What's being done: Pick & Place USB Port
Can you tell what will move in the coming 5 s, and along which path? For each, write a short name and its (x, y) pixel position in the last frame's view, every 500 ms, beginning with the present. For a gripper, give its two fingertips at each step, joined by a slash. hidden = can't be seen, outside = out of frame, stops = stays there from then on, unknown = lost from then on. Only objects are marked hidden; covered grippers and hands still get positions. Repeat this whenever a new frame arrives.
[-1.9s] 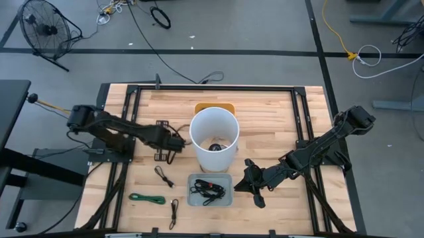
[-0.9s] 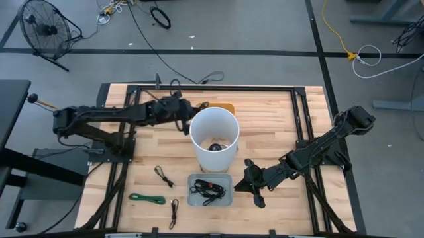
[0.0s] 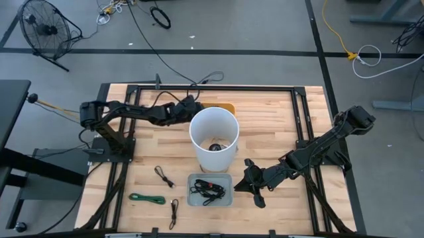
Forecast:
black USB cable: (164, 177) (164, 177) (164, 177) (164, 177) (164, 177) (164, 177) (164, 177) hidden hidden (192, 192) (198, 191)
robot's left gripper: (207, 114)/(207, 114) (205, 115)/(205, 116) (205, 114)/(206, 116) (191, 117)/(192, 120) (161, 156)/(162, 158) (162, 181)/(161, 186) (166, 180)/(163, 187) (168, 176)/(166, 183) (168, 179)/(168, 179) (193, 192)/(193, 193) (208, 191)/(208, 192)

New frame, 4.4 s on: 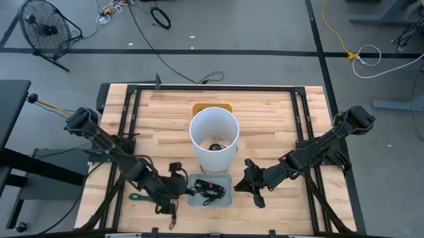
black USB cable: (191, 192) (197, 191) (202, 191) (208, 190) stops
green coiled cable: (147, 198) (147, 198) (147, 198) (147, 198) hidden (147, 198) (147, 198) hidden hidden hidden (199, 107)
robot's left gripper: (188, 190)/(188, 191) (206, 191)/(206, 192) (209, 189)/(209, 193) (193, 198)/(192, 203) (156, 201)/(155, 204) (150, 193)/(150, 200) (150, 194)/(151, 201) (152, 192)/(152, 193) (161, 166)/(162, 167) (174, 131)/(174, 131) (199, 106)/(199, 106)

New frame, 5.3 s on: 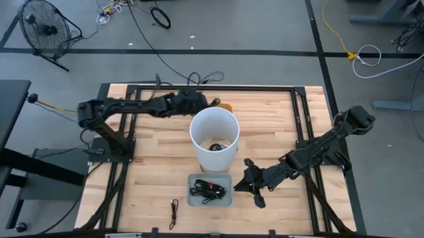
black USB cable: (174, 214) (174, 214) (174, 214) (174, 214) (174, 214) (174, 214) (174, 214) (172, 212) (169, 211) (167, 209) (173, 194)
robot's left gripper: (210, 108)/(211, 109) (214, 113)/(214, 113) (213, 111)/(214, 116) (191, 110)/(193, 114) (168, 148)/(170, 151) (168, 191)/(169, 195) (170, 202)/(171, 205) (171, 204)/(174, 209) (171, 204)/(175, 209) (171, 207)/(171, 207) (169, 194)/(170, 194)

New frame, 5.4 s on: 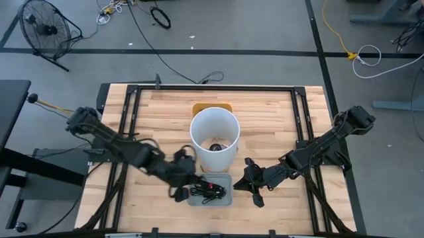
black USB cable: (199, 180) (212, 190) (211, 191) (211, 192) (211, 194) (209, 194) stops
robot's left gripper: (196, 179)/(196, 180) (204, 186)/(204, 186) (204, 195)/(204, 195) (206, 192)/(206, 194) (208, 187)/(208, 192) (221, 189)/(220, 195) (208, 151)/(208, 158) (175, 127)/(176, 133) (162, 137)/(162, 142) (161, 142)/(161, 146) (160, 143)/(160, 147)
robot's right gripper: (234, 189)/(234, 187) (234, 189)/(234, 187) (234, 189)/(234, 187) (234, 189)/(234, 187) (234, 189)/(234, 187) (234, 189)/(234, 187) (235, 190)/(234, 188) (238, 191)/(237, 189) (256, 154)/(256, 152) (276, 142)/(276, 141) (280, 145)/(280, 143)

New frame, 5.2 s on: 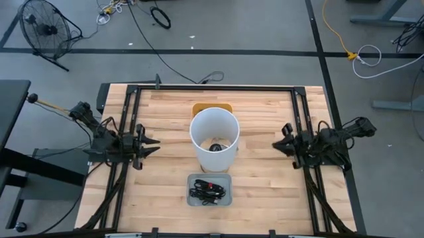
robot's left gripper: (160, 142)/(160, 147) (163, 133)/(163, 138) (167, 133)/(167, 137) (170, 145)/(169, 149) stops
robot's right gripper: (273, 148)/(272, 146) (269, 132)/(269, 131) (264, 139)/(264, 138) (263, 149)/(263, 147) (262, 144)/(262, 143) stops

